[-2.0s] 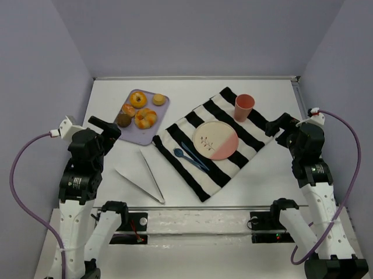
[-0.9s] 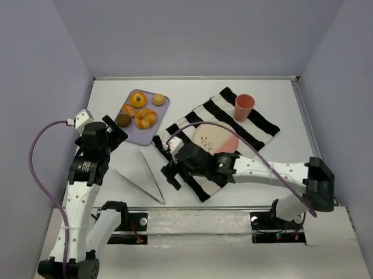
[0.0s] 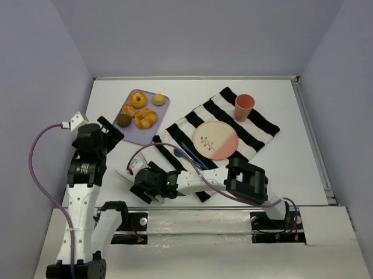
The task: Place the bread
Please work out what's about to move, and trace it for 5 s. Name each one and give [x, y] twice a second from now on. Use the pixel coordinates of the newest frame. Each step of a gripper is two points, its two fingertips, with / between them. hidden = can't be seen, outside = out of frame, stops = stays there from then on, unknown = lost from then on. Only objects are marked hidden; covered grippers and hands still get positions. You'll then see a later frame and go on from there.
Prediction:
metal tongs: [144, 180] [143, 177] [152, 168] [161, 133] [158, 123] [158, 124] [157, 120] [194, 121] [221, 140] [233, 148] [237, 127]
large striped croissant bread: [146, 119] [146, 119] [146, 119] [146, 119] [146, 119] [146, 119] [143, 115] [175, 108] [209, 126] [223, 134] [223, 134]
robot's right gripper: [145, 193]/[157, 177] [141, 183]/[150, 174] [150, 172]/[156, 167] [158, 136]/[168, 132] [155, 125]/[167, 122] [155, 129]/[167, 126] [154, 123]/[161, 121] [191, 123]/[198, 122] [232, 143]/[239, 144] [226, 146]/[239, 149] [229, 127]/[243, 129]

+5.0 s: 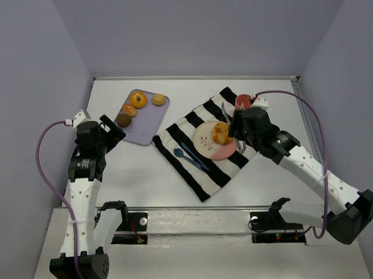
metal tongs: [237, 127] [178, 109] [169, 105] [169, 106] [174, 109] [185, 116] [208, 136] [217, 146] [209, 140] [173, 159] [155, 172]
small round yellow bun: [159, 99] [159, 99] [159, 99] [162, 99] [166, 101] [176, 106] [197, 124] [205, 136] stops
robot's right gripper: [229, 127]/[243, 129] [176, 112]/[187, 109] [164, 110]/[175, 107] [165, 113]/[173, 111] [166, 111]/[173, 108] [170, 111]/[177, 108] [205, 139]/[212, 137] [212, 148]/[224, 147] [209, 142]/[222, 140] [161, 174]/[171, 165] [151, 180]/[165, 168]

